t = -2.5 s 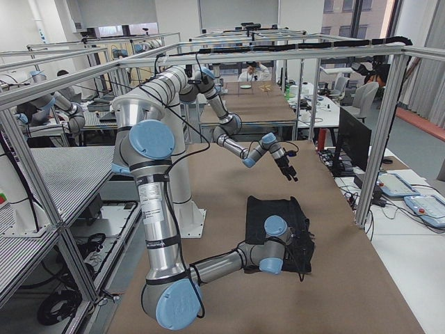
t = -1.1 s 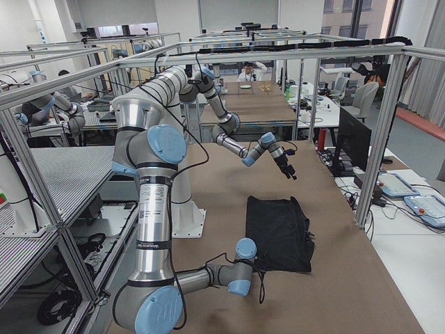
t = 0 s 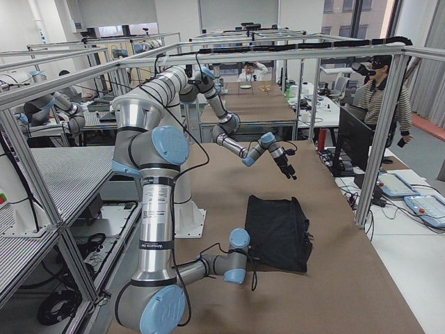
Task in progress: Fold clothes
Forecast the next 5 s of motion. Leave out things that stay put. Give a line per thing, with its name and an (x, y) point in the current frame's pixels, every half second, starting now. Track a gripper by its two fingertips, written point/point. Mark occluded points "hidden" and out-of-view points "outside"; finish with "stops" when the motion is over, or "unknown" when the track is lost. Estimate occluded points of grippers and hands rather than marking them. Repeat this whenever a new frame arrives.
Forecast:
black garment: (277, 234) (267, 231) (257, 228) (257, 228) (257, 228) (257, 228) (257, 228) (257, 228) (257, 228) (258, 228) (261, 227)
left gripper: (258, 259)/(257, 256) (244, 243)/(244, 240) (232, 228)/(232, 225) (234, 227)/(233, 221) (239, 228)/(238, 220) (248, 230)/(247, 224) stops
right gripper: (289, 179)/(296, 180) (288, 178)/(295, 179) (288, 178)/(295, 178) (286, 178)/(293, 179) (279, 179)/(285, 180) (264, 181)/(269, 182) (261, 186)/(264, 188) (261, 189)/(264, 190) (261, 190)/(263, 191) (264, 191)/(266, 191) (271, 190)/(273, 189)

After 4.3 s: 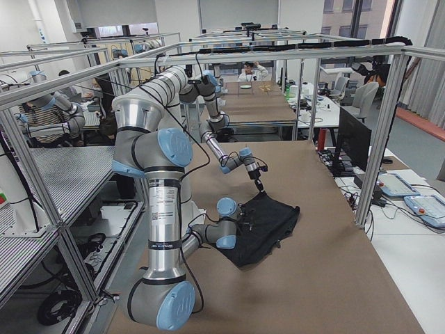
black garment: (257, 228) (260, 227) (263, 226) (275, 226) (285, 226) stops
left gripper: (250, 230)/(249, 225) (251, 231)/(249, 225) (251, 231)/(250, 225) (251, 231)/(250, 225) (253, 230)/(251, 225) (257, 225)/(255, 220) (261, 221)/(259, 215) (275, 223)/(275, 218) (292, 227)/(293, 223) (308, 230)/(310, 227) (319, 232)/(320, 230)
right gripper: (261, 191)/(263, 191) (268, 190)/(270, 190) (277, 190)/(279, 190) (296, 194)/(299, 193) (313, 195)/(315, 194) (315, 193)/(317, 191) (318, 190)/(320, 189) (310, 185)/(312, 184) (299, 179)/(301, 178) (291, 175)/(293, 174) (293, 177)/(295, 175)

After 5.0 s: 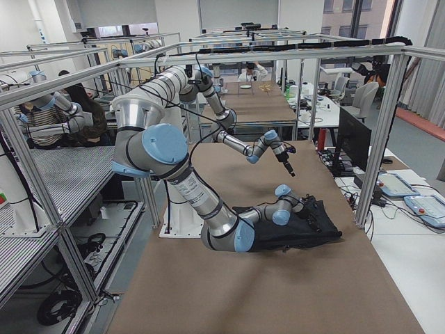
left gripper: (318, 232)/(320, 230) (322, 236)/(323, 233) (326, 239)/(327, 236) (329, 243)/(331, 240) (330, 240)/(332, 237) (329, 239)/(331, 236) (323, 244)/(324, 242) (316, 249)/(318, 247) (309, 252)/(312, 251) (301, 248)/(303, 246) (293, 243)/(295, 242)

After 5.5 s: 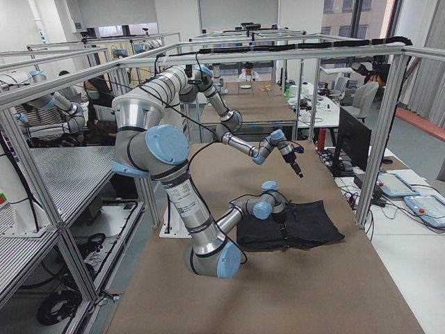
left gripper: (285, 239)/(288, 238) (288, 247)/(291, 246) (291, 253)/(294, 252) (290, 247)/(293, 245) (286, 240)/(288, 239) (271, 235)/(273, 233) (260, 233)/(263, 231) (260, 236)/(263, 234) (260, 240)/(263, 237) (257, 245)/(260, 241) (251, 252)/(253, 247)

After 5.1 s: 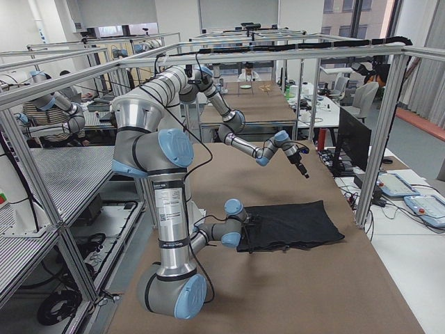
left gripper: (250, 253)/(252, 248) (243, 252)/(245, 246) (243, 251)/(246, 247) (246, 251)/(248, 248) (248, 251)/(250, 249) (248, 247)/(250, 245) (248, 244)/(250, 243) stops
right gripper: (307, 179)/(309, 177) (307, 179)/(309, 177) (307, 179)/(309, 178) (307, 179)/(309, 178) (307, 180)/(309, 178) (308, 179)/(310, 178) (300, 180)/(303, 179) (285, 182)/(289, 181) (269, 186)/(275, 184) (250, 198)/(254, 198) (246, 200)/(250, 200)

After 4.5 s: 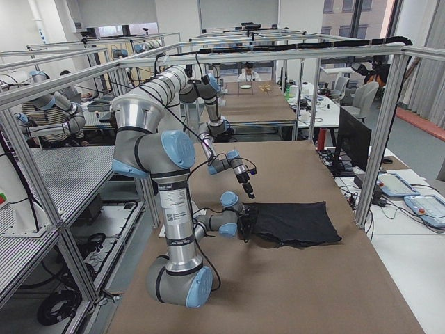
black garment: (286, 223) (286, 224) (286, 224) (285, 225) (283, 226) (282, 226) (275, 229) (269, 231) (270, 232) (277, 233) (281, 235)
left gripper: (245, 243)/(247, 241) (245, 243)/(247, 242) (245, 244)/(247, 242) (244, 244)/(246, 243) (242, 244)/(244, 242) (240, 244)/(242, 242) (237, 241)/(239, 239) (235, 238)/(237, 236) (244, 236)/(246, 235) (261, 236)/(263, 234) (273, 238)/(275, 236)
right gripper: (250, 198)/(254, 198) (246, 200)/(250, 200) (240, 203)/(243, 203) (237, 203)/(239, 203) (237, 201)/(240, 201) (238, 200)/(240, 200) (236, 195)/(238, 195) (234, 190)/(236, 190) (246, 188)/(248, 188) (264, 188)/(267, 187) (277, 191)/(280, 190)

